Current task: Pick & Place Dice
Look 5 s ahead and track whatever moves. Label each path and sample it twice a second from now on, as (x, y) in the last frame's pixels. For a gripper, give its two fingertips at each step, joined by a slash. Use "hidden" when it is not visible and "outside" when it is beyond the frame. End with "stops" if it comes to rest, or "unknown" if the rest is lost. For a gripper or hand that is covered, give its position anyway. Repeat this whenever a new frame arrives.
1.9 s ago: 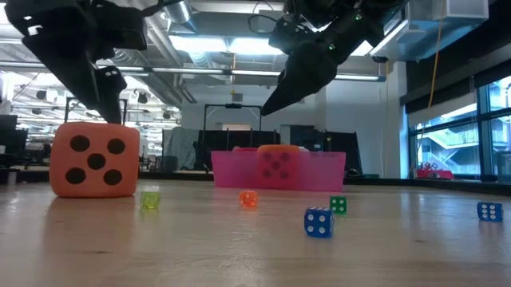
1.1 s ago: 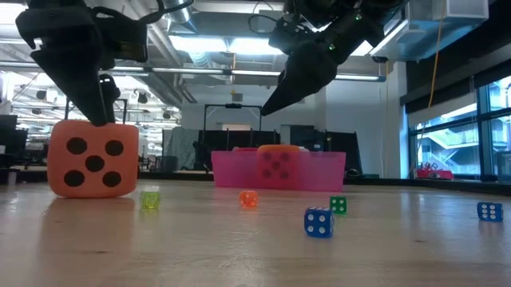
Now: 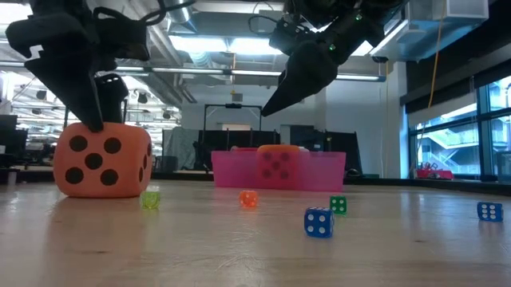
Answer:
large orange foam die: (102, 159) (102, 159) (113, 140) (175, 103) (219, 96) (236, 121) (237, 133) (236, 140) (234, 146) (226, 148) (233, 144)
pink translucent bin: (278, 170) (278, 170) (278, 170) (278, 170) (278, 170) (278, 170) (277, 170) (276, 170) (273, 170) (262, 170) (261, 170)
robot's left gripper: (123, 138)/(103, 123) (118, 154)/(96, 144) (129, 151)/(109, 142) (179, 101)/(177, 102) (222, 94)/(227, 94) (237, 119)/(237, 126) (230, 134)/(230, 141) (233, 144)/(231, 153) (233, 145)/(232, 152) (236, 132)/(236, 139) (240, 130)/(240, 135)
robot's right gripper: (266, 112)/(263, 115) (266, 112)/(263, 115) (266, 112)/(263, 115) (272, 117)/(268, 120) (275, 127)/(272, 115) (276, 125)/(275, 122) (276, 124)/(276, 124) (255, 104)/(255, 104) (234, 123)/(234, 123) (241, 135)/(241, 135) (231, 116)/(231, 116)

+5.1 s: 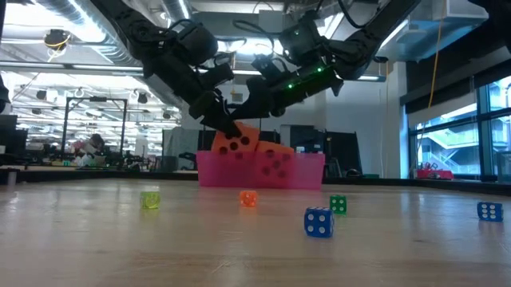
large orange foam die: (235, 143) (240, 155) (244, 165) (244, 165) (241, 165) (234, 166) (228, 166) (229, 166) (229, 166) (233, 166) (235, 166)
large orange foam die: (274, 163) (281, 165) (287, 167) (287, 167) (283, 166) (276, 166) (268, 166) (270, 167) (271, 167) (273, 167) (275, 167)
pink translucent bin: (261, 170) (261, 170) (261, 170) (261, 170) (263, 170) (265, 170) (267, 170) (268, 170) (268, 170) (272, 170) (274, 170)
robot's left gripper: (243, 127)/(243, 131) (243, 125)/(245, 129) (242, 122)/(246, 126) (224, 125)/(233, 132) (187, 137)/(200, 146) (193, 154)/(208, 162) (199, 154)/(213, 161) (191, 148)/(206, 158) (201, 148)/(216, 155) (206, 158)/(222, 164) (206, 161)/(220, 166)
robot's right gripper: (231, 118)/(231, 118) (235, 140)/(235, 140) (247, 122)/(247, 122) (308, 141)/(308, 141) (307, 156)/(307, 156) (300, 166)/(300, 166) (291, 167)/(291, 167) (306, 158)/(306, 158) (296, 154)/(296, 154) (291, 166)/(291, 166) (302, 172)/(302, 172)

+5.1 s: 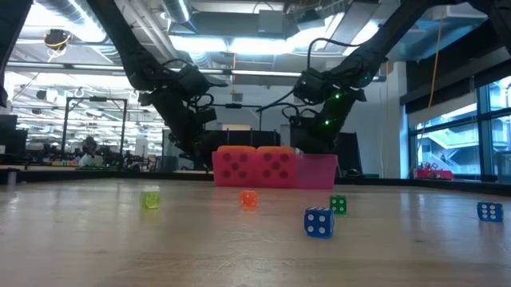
small blue die: (490, 211) (490, 211) (490, 211) (490, 211) (490, 211) (490, 211) (445, 205) (388, 182) (302, 106) hidden hidden
robot's left gripper: (207, 159)/(222, 165) (205, 125)/(218, 127) (208, 107)/(218, 105) (216, 99)/(226, 94) (224, 79)/(236, 73) (226, 72)/(237, 68) (226, 72)/(237, 68) (226, 72)/(237, 68) (223, 83)/(233, 80) (218, 99)/(225, 96) (218, 98)/(225, 96)
robot's right gripper: (306, 172)/(306, 172) (311, 111)/(311, 111) (358, 80)/(358, 80) (444, 103)/(434, 111) outside/(501, 203) (506, 226)/(490, 220) (497, 224)/(492, 222) (367, 176)/(368, 177) (301, 111)/(301, 109) (307, 156)/(308, 156) (303, 171)/(305, 168)

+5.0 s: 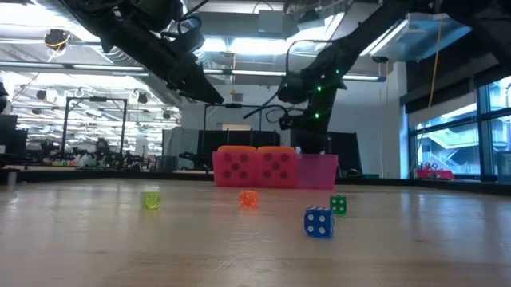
small green die: (338, 205) (338, 205) (338, 205) (338, 205) (336, 204) (328, 198) (322, 171) (315, 143) hidden hidden hidden
robot's left gripper: (218, 98)/(225, 96) (218, 98)/(225, 95) (224, 96)/(227, 83) (227, 91)/(229, 74) (223, 96)/(227, 78) (223, 96)/(227, 78) (223, 96)/(227, 78) (222, 98)/(225, 80) (223, 97)/(226, 79) stops
robot's right gripper: (303, 171)/(305, 168) (324, 130)/(327, 129) (354, 130)/(350, 133) (327, 134)/(318, 145) (333, 202)/(314, 201) (335, 212)/(326, 211) (309, 149)/(305, 149) (307, 113)/(307, 112) (308, 164)/(308, 162) (299, 156)/(299, 153) (296, 152)/(297, 149)

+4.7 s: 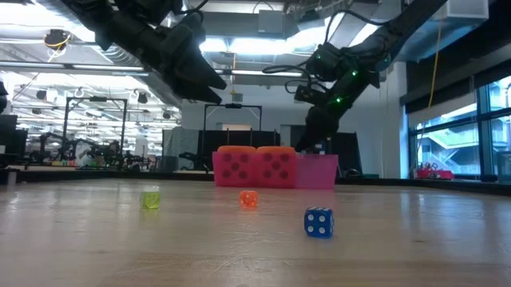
robot's right gripper: (296, 151)/(297, 149) (296, 151)/(297, 149) (296, 150)/(295, 146) (300, 153)/(302, 151) (322, 162)/(323, 158) (316, 158)/(320, 157) (314, 157)/(319, 156) (308, 155)/(313, 154) (305, 152)/(310, 152) (302, 150)/(307, 152) (295, 149)/(299, 151)

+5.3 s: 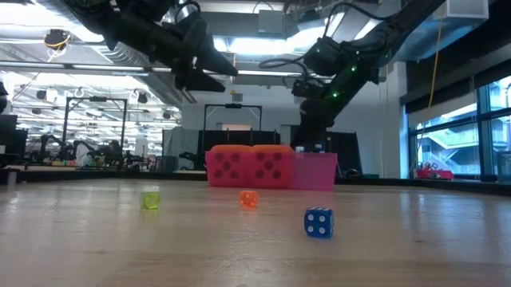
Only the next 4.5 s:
small translucent yellow die: (150, 200) (150, 200) (150, 200) (150, 200) (150, 200) (150, 200) (154, 199) (171, 193) hidden hidden
robot's left gripper: (227, 85)/(238, 67) (230, 81)/(240, 60) (221, 92)/(235, 76) (231, 86)/(230, 63) (207, 120)/(172, 97) (166, 200)/(119, 196) (144, 202)/(115, 200) (142, 201)/(131, 200) (271, 120)/(271, 120) (297, 113)/(298, 113)
robot's right gripper: (292, 146)/(295, 146) (293, 95)/(292, 98) (312, 104)/(306, 112) (315, 100)/(308, 107) (322, 105)/(313, 111) (320, 104)/(315, 113) (320, 104)/(315, 113) (321, 104)/(314, 112) (327, 124)/(322, 123) (378, 166)/(371, 161)

